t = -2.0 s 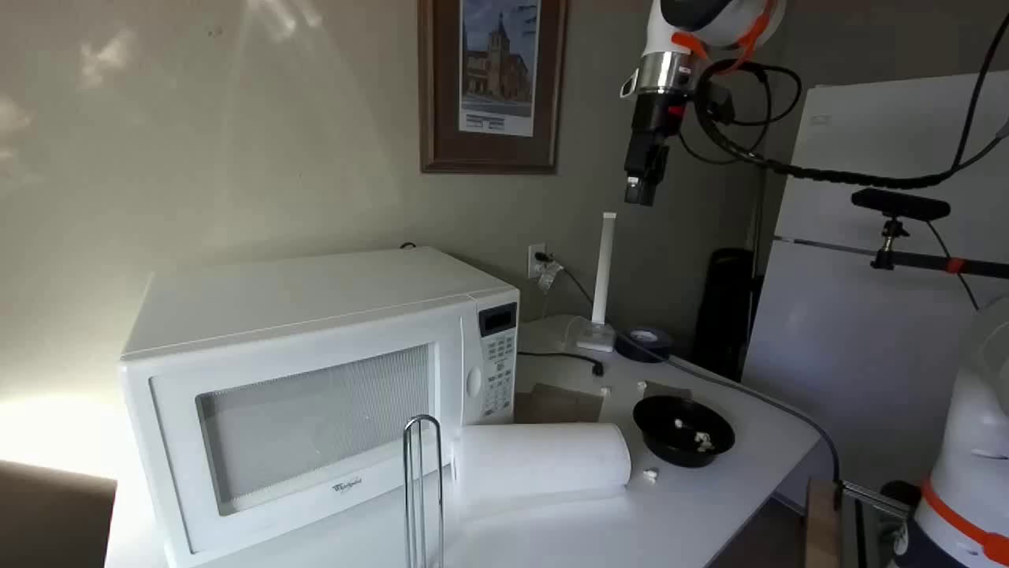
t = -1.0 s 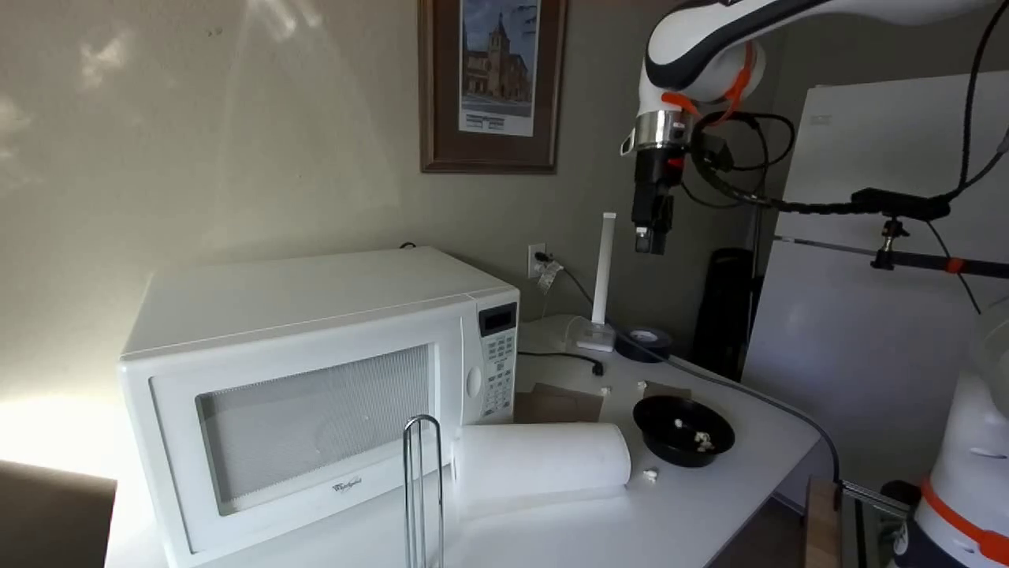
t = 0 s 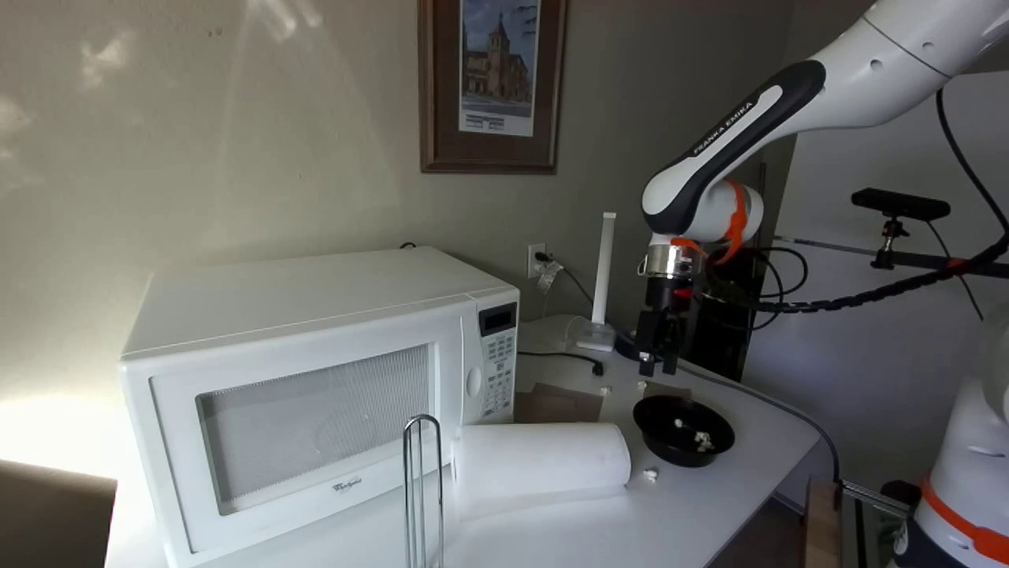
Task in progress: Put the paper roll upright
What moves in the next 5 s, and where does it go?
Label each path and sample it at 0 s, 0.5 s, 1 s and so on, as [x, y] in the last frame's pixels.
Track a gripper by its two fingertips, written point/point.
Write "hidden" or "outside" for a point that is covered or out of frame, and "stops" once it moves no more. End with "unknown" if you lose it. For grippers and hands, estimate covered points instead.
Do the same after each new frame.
gripper: [669, 375]/[649, 377] [656, 387]/[633, 385] [656, 387]/[633, 385] [649, 403]/[620, 401] [629, 414]/[597, 407] [624, 424]/[589, 410] [624, 436]/[588, 418] [620, 441]/[584, 420] [615, 443]/[580, 421] [602, 445]/[576, 428] [591, 438]/[577, 427]

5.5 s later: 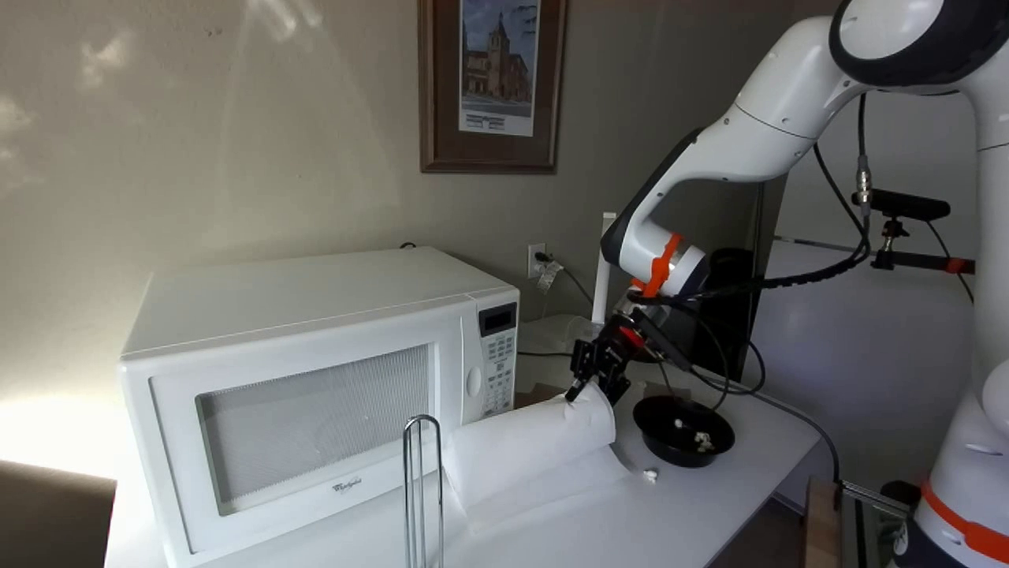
white paper towel roll: [530, 445] [545, 434] [562, 424] [572, 414] [594, 405] [612, 400] [607, 407] [602, 415] stops
gripper: [580, 410]/[571, 403] [585, 387]/[576, 382] [595, 366]/[586, 363] [598, 354]/[588, 353] [603, 341]/[593, 341] [612, 334]/[603, 337] [604, 340]/[595, 345] [602, 347]/[589, 354] [608, 330]/[576, 349] [605, 290]/[569, 308] [609, 254]/[571, 269]

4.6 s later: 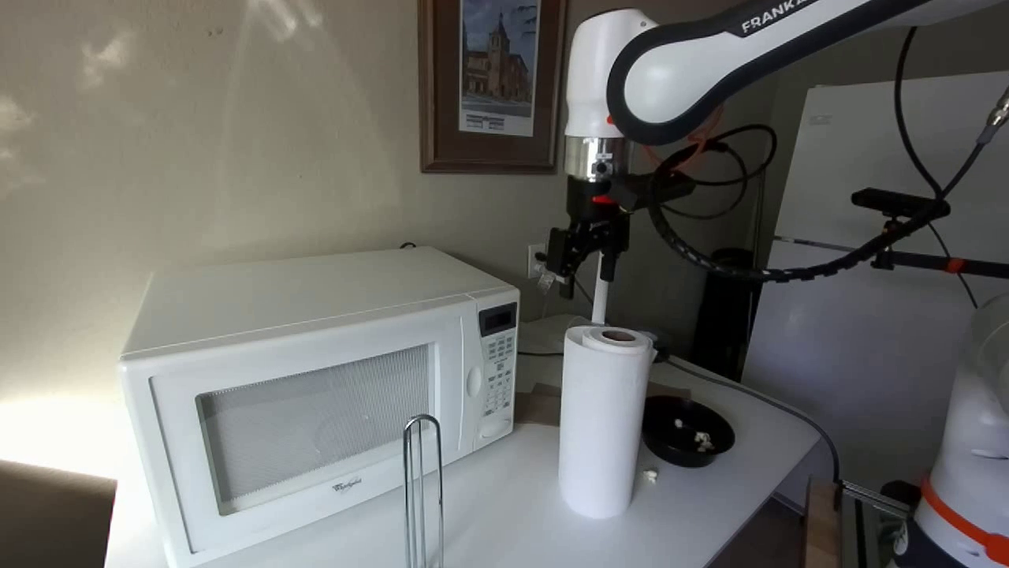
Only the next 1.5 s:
gripper: [605, 281]/[569, 298] [610, 250]/[573, 264] [617, 236]/[580, 248] [621, 233]/[583, 245]

